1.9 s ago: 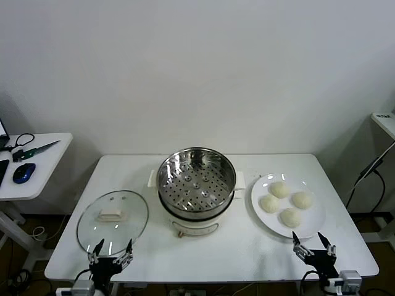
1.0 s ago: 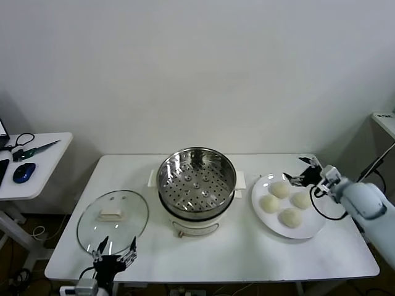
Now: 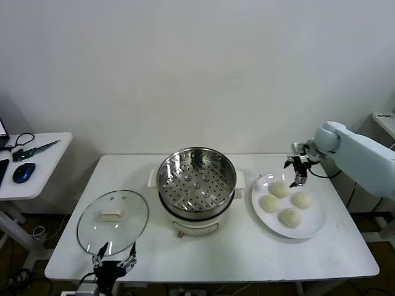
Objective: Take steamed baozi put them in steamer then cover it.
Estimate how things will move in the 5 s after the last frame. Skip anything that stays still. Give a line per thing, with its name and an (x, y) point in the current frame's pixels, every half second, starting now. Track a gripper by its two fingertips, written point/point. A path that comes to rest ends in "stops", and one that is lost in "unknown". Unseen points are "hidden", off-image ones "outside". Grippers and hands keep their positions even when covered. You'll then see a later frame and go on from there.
white steamed baozi: (280, 189) (280, 189) (280, 189) (279, 188) (276, 179) (242, 145) (209, 155) (199, 165) (197, 168) stops
robot's left gripper: (108, 245)/(134, 244) (109, 246)/(135, 246) (109, 246)/(135, 246) (111, 247)/(137, 247) (111, 246)/(137, 246) (112, 244)/(139, 244) (112, 241)/(138, 242) (111, 242)/(138, 242) (110, 241)/(137, 241) (112, 240)/(139, 240) (112, 238)/(139, 238)
robot's right gripper: (283, 172)/(288, 191) (281, 179)/(285, 197) (279, 181)/(281, 199) (278, 180)/(280, 196) (273, 169)/(277, 185) (226, 132)/(239, 148) (193, 158)/(212, 165) (190, 166)/(208, 171) (188, 168)/(207, 173) (197, 153)/(218, 164) (262, 154)/(273, 174)

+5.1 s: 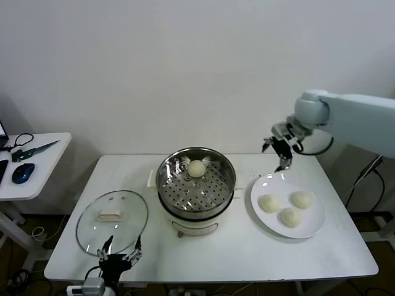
white steamed baozi: (270, 203) (270, 203) (270, 203) (260, 183) (250, 162) (229, 161) (202, 172) (180, 181) stops
robot's right gripper: (268, 160)/(278, 181) (272, 185)/(276, 205) (268, 193)/(271, 213) (267, 194)/(269, 210) (255, 155)/(259, 172) (203, 154)/(207, 173) (183, 171)/(187, 189) (176, 175)/(180, 194) (181, 163)/(186, 184) (243, 159)/(250, 181) (282, 185)/(289, 207)

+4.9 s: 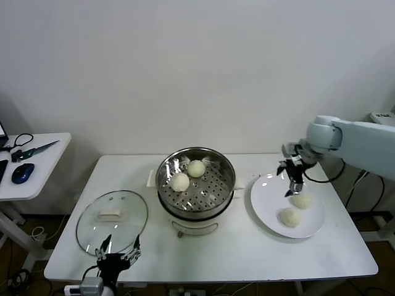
white steamed baozi: (291, 217) (291, 217) (290, 217) (285, 205) (260, 169) (212, 177) (197, 196) (196, 202) stops
robot's right gripper: (279, 180)/(286, 202) (285, 199)/(292, 221) (286, 207)/(292, 227) (283, 203)/(288, 219) (245, 147)/(258, 162) (194, 174)/(214, 180) (187, 200)/(207, 202) (184, 204)/(207, 206) (206, 172)/(230, 181) (280, 151)/(294, 171) (304, 175)/(312, 195)

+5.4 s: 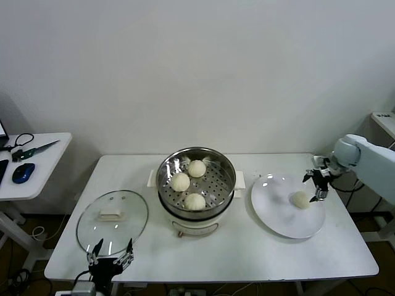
white steamed baozi: (302, 200) (301, 199) (301, 195) (291, 178) (248, 145) (222, 164) (215, 181) stops
robot's left gripper: (102, 241)/(130, 240) (103, 241)/(131, 241) (103, 242)/(131, 241) (106, 238)/(134, 238) (110, 236)/(137, 236) (108, 236)/(136, 236) (109, 236)/(136, 235) (109, 236)/(136, 235) (107, 234)/(135, 233) (100, 223)/(128, 221) (97, 212)/(126, 212)
robot's right gripper: (302, 184)/(308, 203) (300, 190)/(305, 208) (298, 192)/(302, 208) (291, 168)/(295, 184) (244, 138)/(249, 156) (216, 162)/(222, 180) (214, 174)/(219, 191) (210, 173)/(216, 193) (210, 139)/(209, 161) (257, 113)/(242, 130) (296, 141)/(275, 151)

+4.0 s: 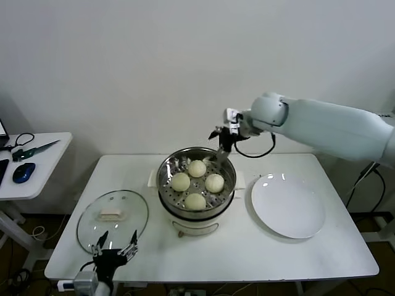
glass lid with white handle: (112, 223) (112, 223) (112, 223) (112, 223) (112, 223) (112, 223) (112, 223) (112, 223) (111, 222) (107, 214) (98, 181)
robot's left gripper: (107, 234)/(135, 233) (100, 223)/(128, 221) (97, 212)/(126, 212) (80, 201)/(108, 208) (97, 211)/(110, 222) (101, 214)/(109, 226) (103, 204)/(108, 217) (104, 202)/(108, 212) (105, 207)/(106, 209) (101, 201)/(101, 202) (84, 167)/(85, 168)
robot's right gripper: (210, 139)/(209, 161) (257, 113)/(242, 130) (296, 141)/(275, 151) (317, 202)/(293, 206) (315, 226)/(291, 227) (315, 235)/(290, 234) (315, 239)/(290, 238) (313, 241)/(288, 240) (312, 240)/(287, 240) (313, 238)/(287, 238) (312, 237)/(286, 236)

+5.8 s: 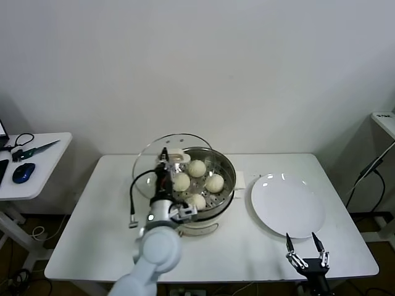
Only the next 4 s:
glass lid with white handle: (175, 166) (194, 171) (200, 177) (197, 178) stops
robot's left gripper: (159, 149)/(160, 150) (186, 153)/(186, 154) (193, 158)/(193, 160) (192, 161)/(192, 162) (191, 162)/(191, 164) (191, 161)/(192, 170) (171, 156)/(185, 174) (127, 181)/(153, 189) (112, 205)/(139, 207)

